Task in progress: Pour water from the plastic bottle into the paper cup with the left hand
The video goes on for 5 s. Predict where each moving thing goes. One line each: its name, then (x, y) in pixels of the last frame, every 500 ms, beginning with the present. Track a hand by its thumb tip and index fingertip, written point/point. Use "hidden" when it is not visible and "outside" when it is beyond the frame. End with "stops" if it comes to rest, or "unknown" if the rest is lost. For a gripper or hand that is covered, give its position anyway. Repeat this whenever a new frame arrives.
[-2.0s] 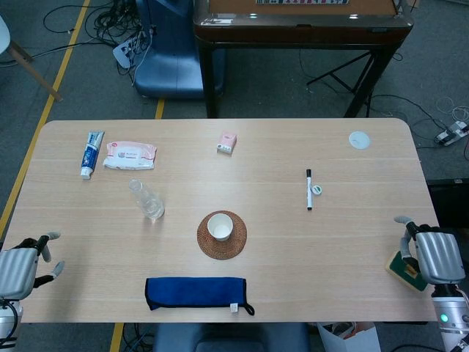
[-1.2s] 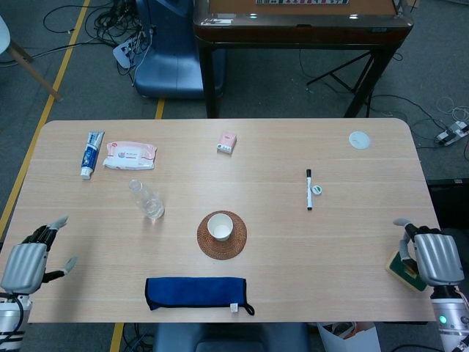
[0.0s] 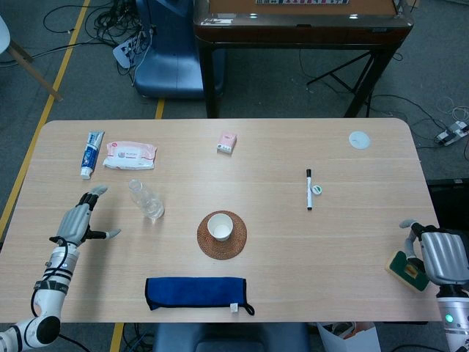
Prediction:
clear plastic bottle: (147, 200) (147, 200) (147, 200) (147, 200) (147, 200) (150, 202) (153, 204) (152, 202) (156, 208) (163, 212) (167, 213)
left hand: (120, 230)/(107, 187) (133, 222)/(119, 181) (146, 218)/(133, 180) (156, 214)/(145, 180) (159, 211)/(150, 186) (162, 209)/(153, 192) (167, 209)/(156, 193) (166, 212)/(158, 193) (164, 218)/(160, 198) (161, 222)/(163, 201) (164, 223)/(170, 204)

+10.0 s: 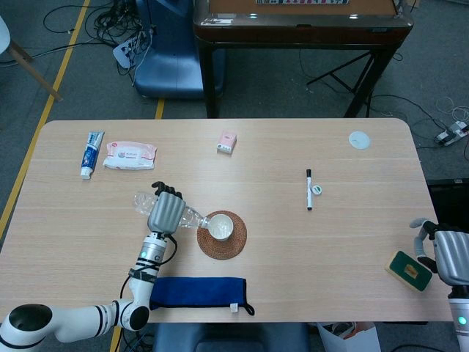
clear plastic bottle: (170, 211) (171, 214) (155, 204) (129, 202) (119, 205) (116, 209) (118, 213) stops
left hand: (167, 220)/(175, 205) (166, 223)/(174, 205) (159, 216)/(156, 196) (143, 210)/(132, 190) (135, 210)/(122, 192) (132, 212)/(119, 198) (133, 217)/(120, 202) (134, 221)/(121, 203) (134, 222)/(122, 199) (134, 223)/(120, 197) (132, 224)/(113, 191)

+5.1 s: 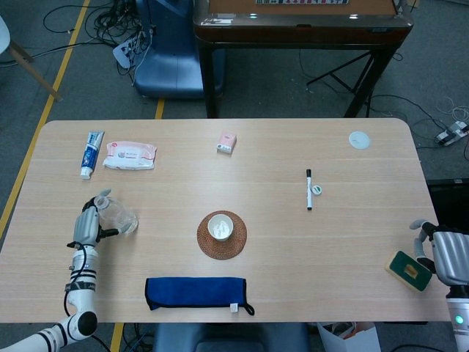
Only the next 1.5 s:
left hand: (131, 224)/(111, 190) (123, 235)/(102, 197) (94, 254)/(81, 210) (78, 272)/(71, 249)

